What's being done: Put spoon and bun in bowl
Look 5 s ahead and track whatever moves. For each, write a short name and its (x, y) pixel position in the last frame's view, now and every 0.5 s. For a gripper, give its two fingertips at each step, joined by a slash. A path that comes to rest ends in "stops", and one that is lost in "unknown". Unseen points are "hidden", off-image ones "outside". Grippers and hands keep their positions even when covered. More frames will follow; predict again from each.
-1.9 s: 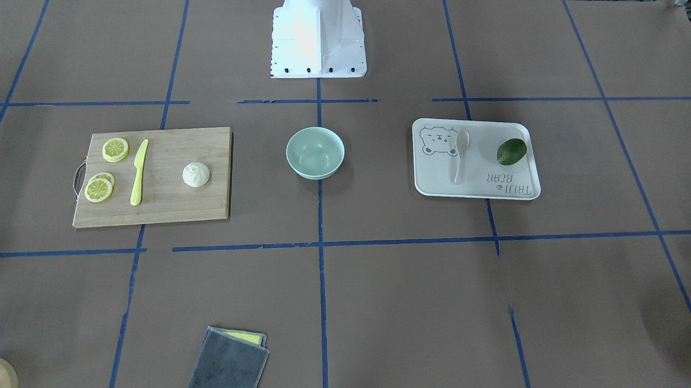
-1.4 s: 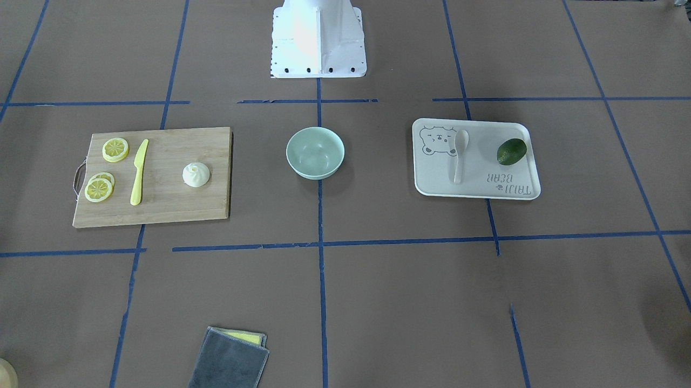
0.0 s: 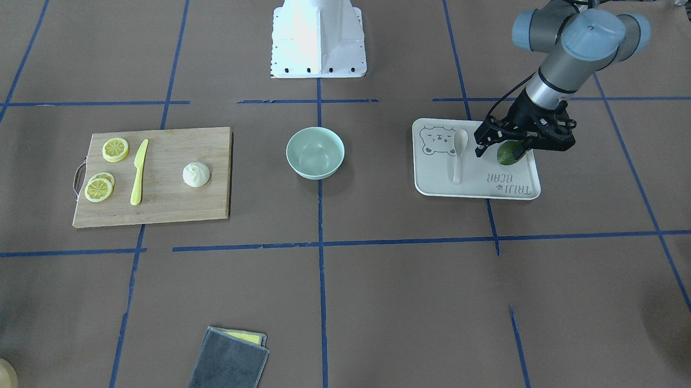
white spoon: (461, 153) (461, 153) (461, 153) (461, 153) (461, 153) (461, 154) (460, 155) (448, 152) (436, 150) (432, 149) (427, 149)
robot's left gripper: (515, 157)/(481, 154) (494, 164)/(462, 162) (482, 168)/(452, 165) (476, 168)/(452, 166) (470, 167)/(453, 165) (464, 166)/(454, 165) (461, 163)/(455, 163) (456, 156)/(450, 156) (435, 155)/(428, 155) (428, 154)/(422, 154) (427, 154)/(421, 154)
robot's right gripper: outside outside (9, 178)/outside (23, 175)/outside (26, 175)/outside (31, 174)/outside (71, 172)/(30, 174) (146, 174)/(106, 174) (193, 169)/(155, 168) (211, 167)/(174, 167) (212, 171)/(176, 170)

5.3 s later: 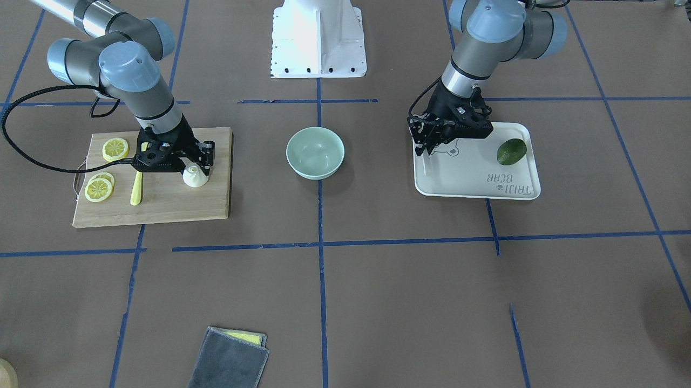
white spoon: (424, 149) (392, 153) (359, 157) (339, 160) (330, 163) (320, 166) stops
white bun: (195, 174) (193, 177) (191, 181) (194, 181) (203, 179) (211, 176) (244, 166) (283, 154) (312, 147) (322, 151) (325, 153)
robot's left gripper: (426, 155)/(420, 155) (405, 158)/(398, 158) (363, 161)/(356, 162) (334, 155)/(328, 155) (328, 155)/(320, 155) (348, 160)/(315, 161) (401, 169)/(362, 169) (490, 180)/(447, 179) (576, 187)/(527, 185) (631, 191)/(578, 187) (681, 196)/(625, 191)
robot's right gripper: (208, 173)/(184, 173) (201, 177)/(193, 177) (195, 178)/(191, 178) (198, 177)/(194, 177) (201, 176)/(197, 177) (211, 172)/(207, 172) (258, 155)/(255, 155) (301, 142)/(297, 142) (318, 141)/(300, 143) (329, 135)/(292, 139) (329, 135)/(292, 139)

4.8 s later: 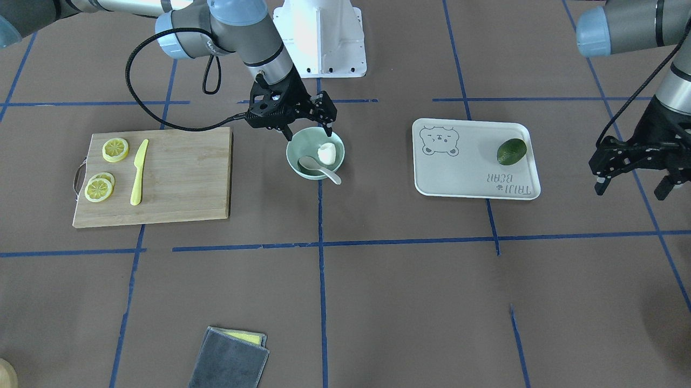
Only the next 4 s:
robot's left gripper: (655, 196)/(600, 191) outside/(656, 185) outside outside outside outside outside outside outside
robot's right gripper: (329, 135)/(292, 139) (327, 137)/(290, 141) (285, 155)/(247, 160) (178, 188)/(133, 195) (67, 198)/(14, 208) outside outside outside outside

